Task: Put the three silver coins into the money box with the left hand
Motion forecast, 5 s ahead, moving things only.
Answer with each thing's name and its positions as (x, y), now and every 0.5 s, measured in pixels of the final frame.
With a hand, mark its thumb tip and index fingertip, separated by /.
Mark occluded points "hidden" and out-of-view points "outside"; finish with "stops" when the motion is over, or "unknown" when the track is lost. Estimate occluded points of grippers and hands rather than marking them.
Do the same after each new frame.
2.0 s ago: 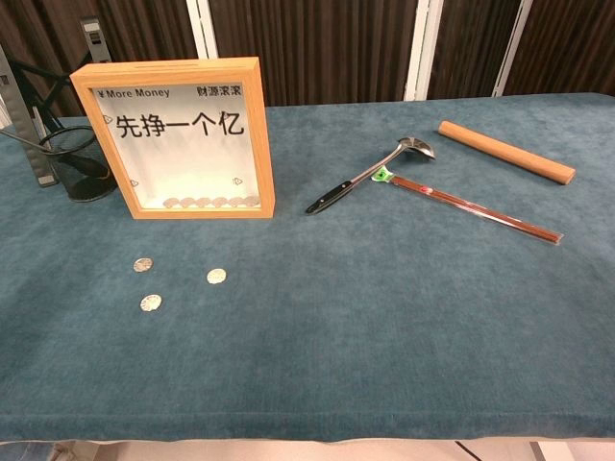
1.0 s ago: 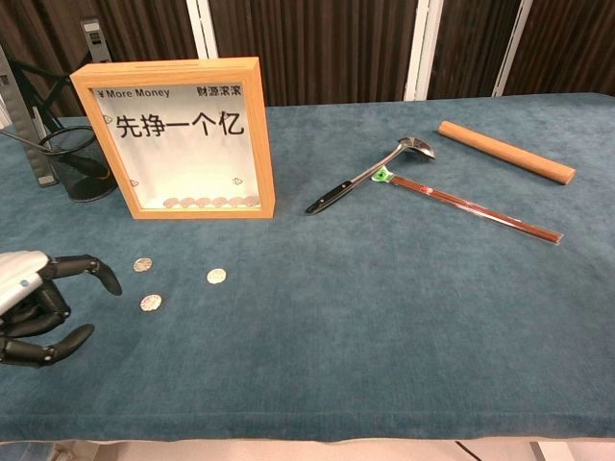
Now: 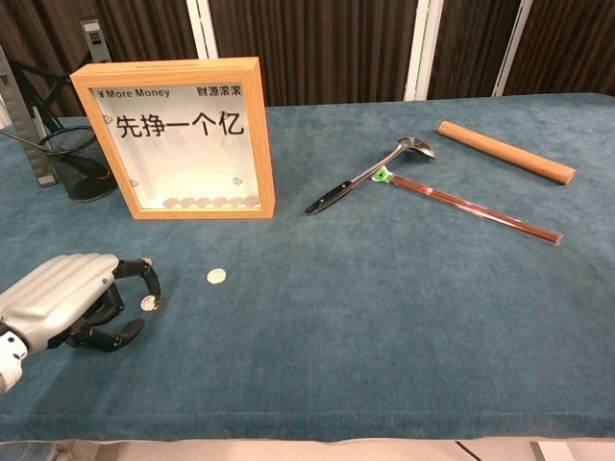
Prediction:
silver coin: (151, 303) (150, 300) (144, 305) (142, 299) (139, 284) (104, 173) (117, 48) (170, 39) (167, 55) stops
left robot hand: (141, 322)/(158, 303) (145, 317)/(157, 300) (145, 309)/(149, 303) (143, 303)/(147, 296) (140, 287)/(141, 280) (103, 176)/(103, 167) (114, 47)/(114, 36) (169, 38)/(171, 30) (166, 55)/(169, 46) (170, 60)/(173, 48) (167, 63)/(172, 48)

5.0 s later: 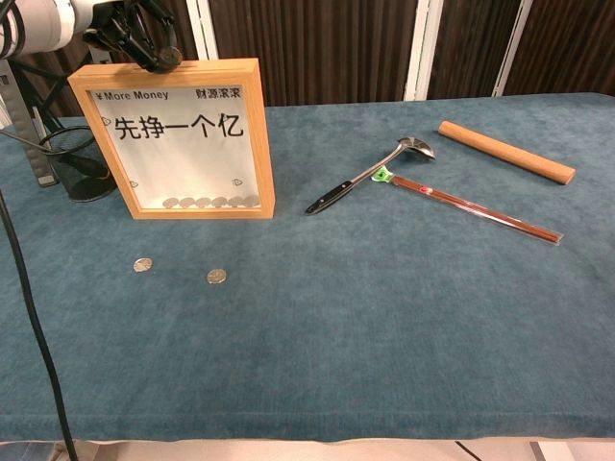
silver coin: (170, 58) (172, 58) (184, 101) (205, 191) (207, 200) stops
left robot hand: (167, 63)/(172, 48) (168, 64)/(174, 48) (170, 63)/(177, 51) (166, 53)/(177, 44) (128, 55)/(149, 36) (63, 202)/(93, 179) (105, 254)/(124, 231) (129, 275)/(142, 255) (134, 275)/(145, 259) stops

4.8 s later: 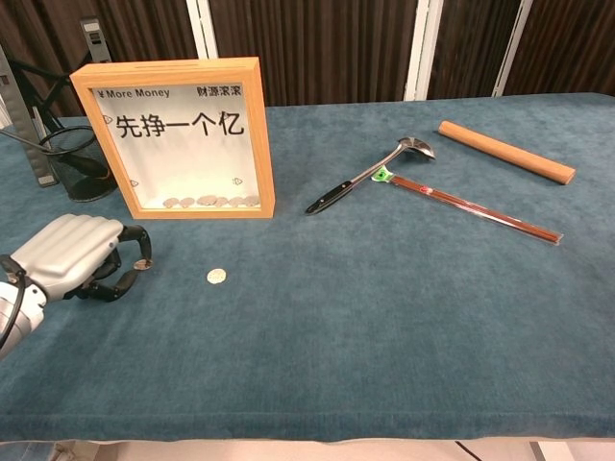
silver coin: (142, 264) (139, 263) (136, 264) (135, 262) (135, 253) (98, 139) (103, 34) (135, 27) (149, 49) (154, 55) (174, 112)
left robot hand: (135, 272)/(148, 261) (135, 270)/(145, 262) (134, 269)/(140, 262) (135, 264)/(138, 259) (135, 255)/(138, 249) (95, 142)/(97, 132) (99, 35)/(102, 30) (133, 26)/(136, 21) (147, 47)/(152, 38) (152, 54)/(157, 45) (152, 54)/(164, 43)

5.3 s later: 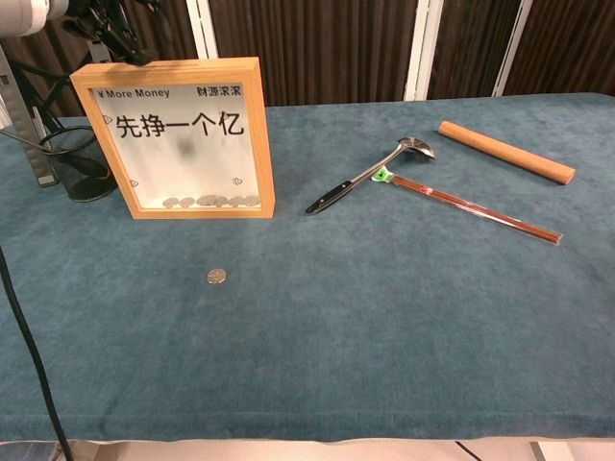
silver coin: (207, 200) (234, 200) stops
silver coin: (186, 147) (161, 201) stops
left robot hand: (153, 55)/(169, 41) (151, 50)/(174, 23) (160, 253)/(185, 215) (216, 296)/(235, 265) (210, 292)/(229, 264) (205, 295)/(220, 276) (208, 294)/(223, 275) (209, 292)/(223, 274) (208, 287)/(220, 271) stops

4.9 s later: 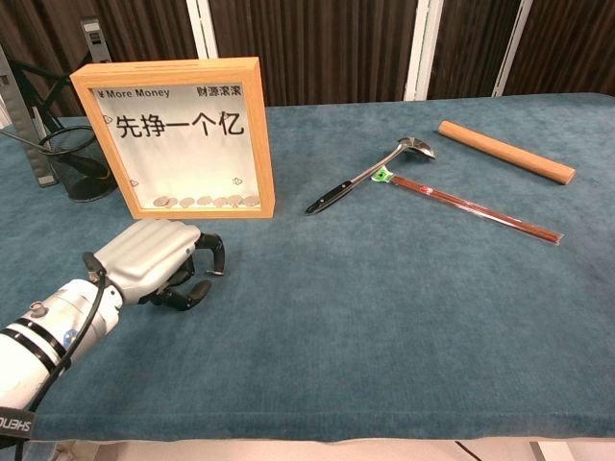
silver coin: (214, 273) (206, 277) (204, 274) (197, 258) (152, 172) (96, 34) (153, 14) (164, 42) (170, 55) (180, 87) (232, 194)
left robot hand: (209, 283)/(219, 272) (206, 282)/(212, 274) (204, 277)/(208, 271) (196, 261)/(199, 255) (151, 174)/(153, 166) (93, 33)/(96, 25) (151, 11)/(153, 6) (163, 40)/(165, 31) (168, 54)/(171, 44) (167, 58)/(173, 50) (145, 55)/(161, 51)

